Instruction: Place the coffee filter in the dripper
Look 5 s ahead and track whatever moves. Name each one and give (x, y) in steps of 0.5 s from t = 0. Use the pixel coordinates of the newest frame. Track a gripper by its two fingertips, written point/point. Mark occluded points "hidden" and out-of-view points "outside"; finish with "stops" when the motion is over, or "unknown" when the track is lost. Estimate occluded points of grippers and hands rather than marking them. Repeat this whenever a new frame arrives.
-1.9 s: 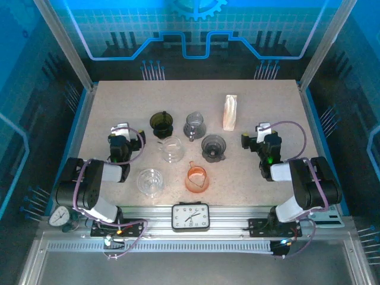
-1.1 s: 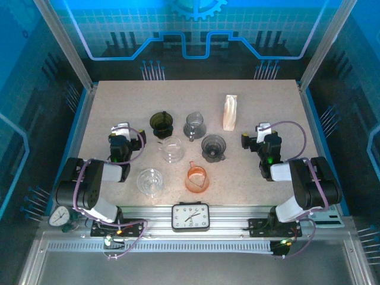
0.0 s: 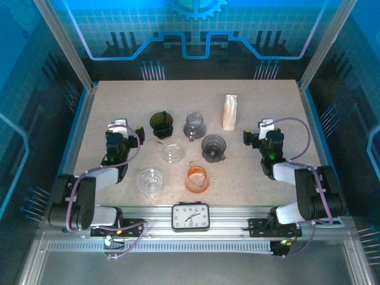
clear plastic dripper: (150, 182) (150, 182) (150, 182) (150, 182) (150, 181) (150, 180) (152, 176) (168, 165) (198, 168) stops
robot's left gripper: (117, 130)/(138, 128) (109, 124)/(124, 112) (124, 124)/(132, 111) (138, 160)/(146, 154) (133, 180)/(139, 176) (133, 187)/(138, 185) (140, 181)/(140, 181) (158, 164)/(158, 164) (187, 166)/(187, 166) stops
robot's right gripper: (249, 130)/(269, 129) (265, 122)/(284, 131) (247, 130)/(265, 138) (216, 143)/(236, 140) (211, 148)/(231, 143) (212, 147)/(232, 142) (214, 147)/(234, 143) (220, 146)/(241, 142) (230, 145)/(252, 143) stops

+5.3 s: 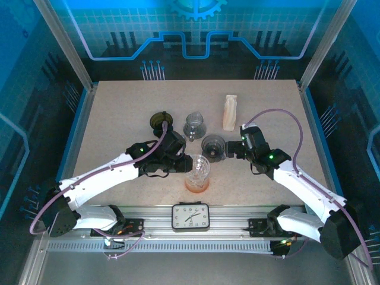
white paper coffee filter: (230, 110) (230, 110) (230, 110) (230, 110) (230, 110) (230, 110) (230, 110) (230, 111) (229, 114) (229, 118) (219, 137)
robot's left gripper: (183, 165)/(190, 165) (170, 151)/(190, 149) (163, 148)/(183, 147) (160, 149)/(180, 148) (159, 150)/(178, 148) (158, 150)/(178, 147) (159, 150)/(179, 148) (159, 150)/(179, 148) (159, 151)/(178, 148) (161, 152)/(180, 148) (155, 155)/(175, 151)
robot's right gripper: (230, 145)/(252, 144) (231, 137)/(253, 137) (231, 108)/(242, 110) (220, 101)/(228, 102) (222, 104)/(228, 104) (223, 104)/(226, 104) (225, 104)/(226, 104) (226, 106)/(226, 106) (226, 101)/(226, 101) (231, 103)/(231, 103) (220, 140)/(220, 140)

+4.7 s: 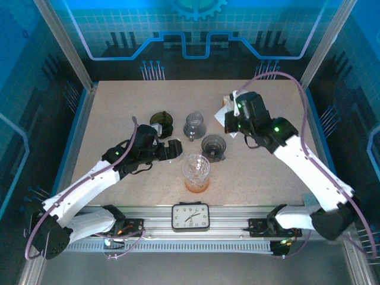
white paper coffee filter: (229, 119) (213, 149) (202, 167) (199, 168) (196, 168) stops
robot's left gripper: (160, 151)/(179, 147) (153, 156)/(173, 152) (151, 156)/(171, 152) (151, 155)/(170, 152) (152, 156)/(171, 152) (158, 156)/(174, 152) (175, 160)/(186, 158) (180, 160)/(187, 158) (179, 162)/(188, 161) (179, 165)/(185, 165) (179, 167)/(184, 166)
robot's right gripper: (228, 116)/(229, 116) (216, 153)/(217, 153) (202, 158)/(203, 158) (192, 164)/(192, 164) (193, 170)/(193, 170) (190, 172)/(199, 163) (209, 161)/(219, 155) (210, 162)/(214, 159) (209, 162)/(213, 159) (205, 164)/(217, 157) (198, 167)/(211, 159)

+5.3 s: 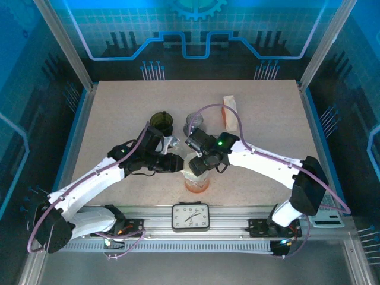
robot's right gripper: (197, 168)/(210, 160) (197, 171)/(210, 163) (197, 171)/(210, 163) (197, 171)/(210, 163) (197, 171)/(210, 163) (197, 170)/(210, 162) (202, 163)/(216, 156) (205, 165)/(220, 158) (207, 166)/(221, 160) (209, 160)/(224, 154) (219, 159)/(235, 154)

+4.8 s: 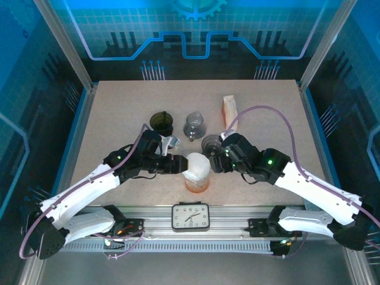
clear plastic dripper: (196, 169) (196, 169) (196, 169) (196, 169) (196, 169) (192, 168) (183, 162) (171, 155) (162, 149) (152, 142) (143, 137)
white paper coffee filter: (195, 167) (195, 167) (195, 167) (195, 167) (195, 167) (191, 166) (181, 159) (169, 151) (160, 145) (150, 138) (141, 133)
orange glass pitcher: (197, 179) (197, 179) (197, 179) (197, 179) (197, 179) (193, 178) (184, 173) (174, 166) (165, 161) (156, 155) (149, 151)
clear glass pitcher: (172, 149) (172, 149) (172, 149) (172, 149) (172, 149) (172, 149) (170, 146) (169, 143) (168, 138) (168, 134) (168, 132)
dark green dripper: (161, 125) (161, 125) (161, 125) (161, 125) (161, 125) (161, 125) (161, 125) (161, 125) (161, 122) (159, 118) (158, 117)
robot's left gripper: (180, 167)/(189, 166) (165, 159)/(174, 156) (157, 159)/(166, 153) (158, 157)/(166, 152) (154, 155)/(163, 148) (149, 156)/(157, 149) (142, 158)/(152, 151) (130, 153)/(140, 145) stops
robot's right gripper: (214, 160)/(230, 154) (225, 161)/(241, 158) (226, 172)/(241, 170) (219, 178)/(232, 176) (214, 186)/(224, 184) (206, 185)/(214, 184) (195, 181)/(202, 180) (181, 177)/(188, 176) (171, 172)/(177, 171) (160, 169)/(166, 167) (149, 164)/(155, 163)

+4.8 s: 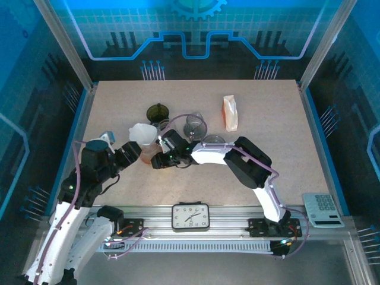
clear glass pitcher: (168, 132) (168, 132) (168, 132) (168, 132) (168, 132) (167, 133) (173, 140) (182, 157) (192, 169) (195, 170) (195, 170)
robot's left gripper: (128, 153)/(139, 146) (127, 153)/(139, 145) (129, 152)/(141, 144) (131, 154)/(146, 144) (131, 156)/(147, 146) (131, 156)/(147, 146) (132, 157)/(147, 146) (133, 154)/(148, 144) (135, 155)/(149, 145) (137, 154)/(151, 144) (128, 163)/(133, 158)
robot's right gripper: (153, 165)/(159, 164) (150, 166)/(157, 164) (169, 173)/(178, 171) (167, 134)/(178, 131) (167, 126)/(176, 122) (171, 128)/(176, 126) (179, 131)/(180, 131) (188, 150)/(189, 149) (200, 161)/(203, 160) (199, 157)/(211, 151) (208, 154)/(221, 149)

